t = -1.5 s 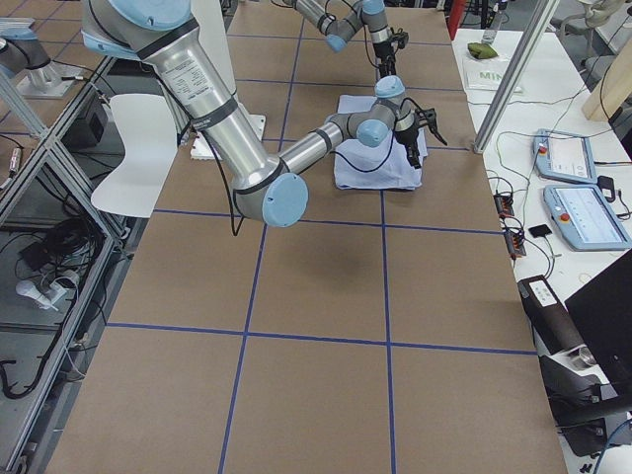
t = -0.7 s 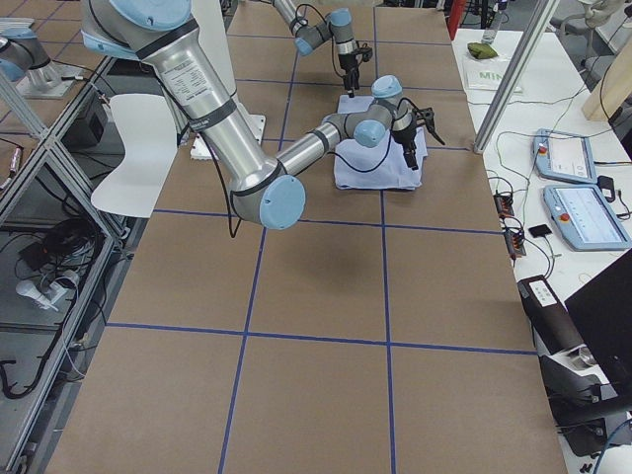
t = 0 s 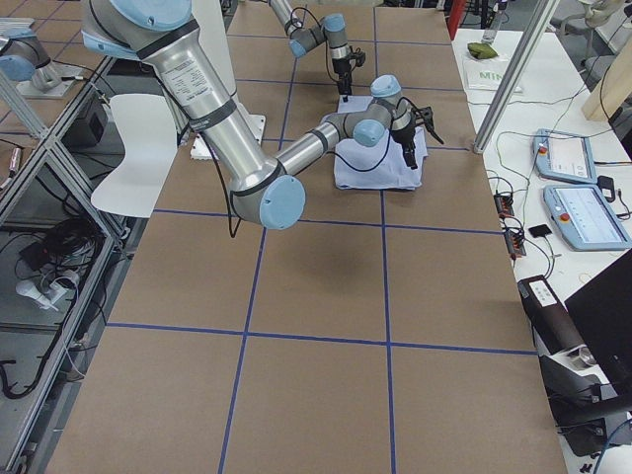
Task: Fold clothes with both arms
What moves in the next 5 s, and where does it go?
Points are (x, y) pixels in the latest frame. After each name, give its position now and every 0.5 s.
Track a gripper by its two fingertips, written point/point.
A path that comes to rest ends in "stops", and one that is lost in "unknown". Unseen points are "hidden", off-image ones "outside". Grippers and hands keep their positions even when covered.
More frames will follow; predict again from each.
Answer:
light blue shirt: (380, 142) (379, 141) (378, 139) (379, 135) (383, 127) (390, 126) (397, 126) stops
robot's left gripper: (350, 97)/(346, 103) (346, 101)/(343, 106) (343, 101)/(343, 101) (352, 88)/(352, 88) (390, 81)/(390, 82) (425, 89)/(425, 89) (429, 85)/(428, 89) (420, 75)/(417, 85) stops
robot's right gripper: (413, 150)/(415, 168) (412, 150)/(414, 169) (412, 150)/(414, 169) (409, 149)/(411, 167) (405, 146)/(408, 165) (401, 143)/(403, 162) (392, 139)/(393, 157) (377, 145)/(373, 163) (365, 155)/(358, 173) (359, 154)/(352, 171) (358, 155)/(353, 168)

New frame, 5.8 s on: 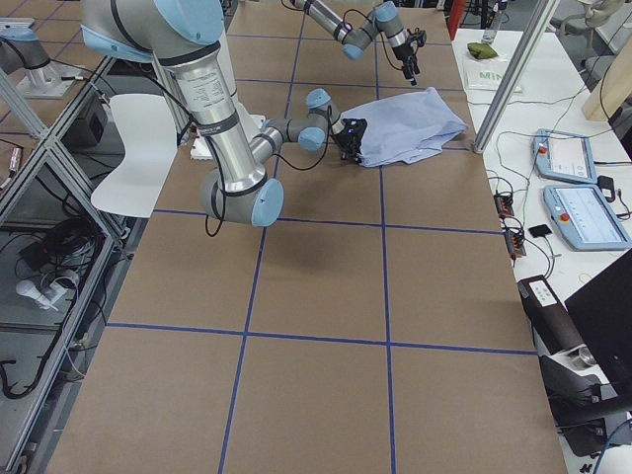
light blue shirt: (402, 126) (403, 126) (401, 125) (399, 124) (399, 124) (399, 124) (399, 124) (398, 124) (389, 127) (370, 131) (349, 132)
robot's left gripper: (418, 76)/(414, 86) (418, 76)/(414, 86) (398, 74)/(395, 81) (354, 81)/(352, 83) (332, 100)/(332, 102) (329, 113)/(331, 116) (330, 118)/(331, 121) (330, 121)/(330, 121) (328, 114)/(328, 114) (317, 93)/(317, 93) (305, 74)/(305, 73)
robot's right gripper: (362, 158)/(360, 163) (365, 160)/(364, 160) (363, 151)/(363, 151) (359, 143)/(359, 144) (359, 140)/(359, 141) (359, 141)/(358, 141) (359, 142)/(358, 143) (359, 143)/(358, 143) (352, 142)/(352, 142) (317, 124)/(317, 124) (306, 113)/(306, 114)

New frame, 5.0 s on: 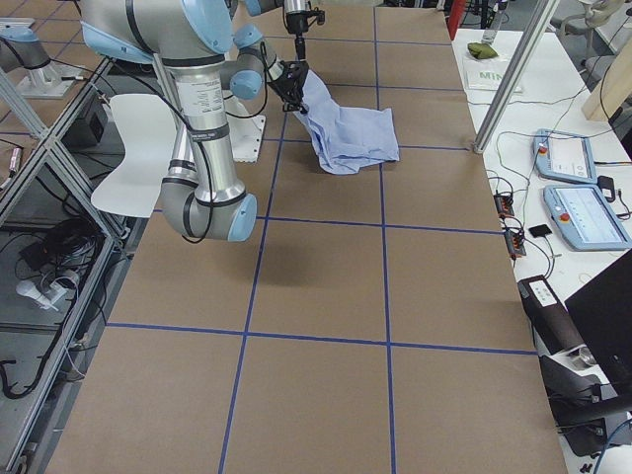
light blue shirt: (349, 131) (351, 135) (356, 137) (363, 137) (369, 137) stops
robot's left gripper: (304, 74)/(304, 73) (324, 79)/(324, 79) (355, 81)/(355, 81) (381, 98)/(381, 98) (391, 108)/(391, 108) (391, 107)/(392, 110) (391, 84)/(387, 93) (393, 77)/(388, 85) (391, 75)/(387, 83) (390, 74)/(386, 82) (379, 62)/(374, 69)
robot's right gripper: (306, 113)/(306, 113) (327, 116)/(327, 117) (356, 126)/(356, 127) (376, 135)/(376, 135) (387, 138)/(387, 139) (394, 126)/(392, 132) (391, 116)/(389, 131) (374, 131)/(378, 142) (396, 142)/(401, 152) (412, 140)/(416, 151) (412, 132)/(416, 147)

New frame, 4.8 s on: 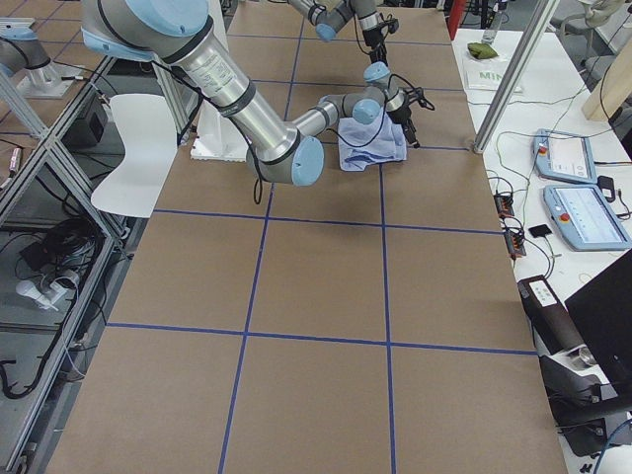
robot's left gripper: (386, 69)/(381, 77) (364, 40)/(358, 47) outside/(366, 4) outside outside outside outside outside outside stops
robot's right gripper: (414, 134)/(417, 147) (405, 138)/(411, 153) (393, 191)/(408, 212) (350, 260)/(364, 289) (343, 269)/(356, 298) (336, 273)/(349, 303) (336, 275)/(348, 305) (334, 281)/(342, 312) (325, 294)/(329, 327) (319, 306)/(322, 341) (320, 305)/(323, 340)

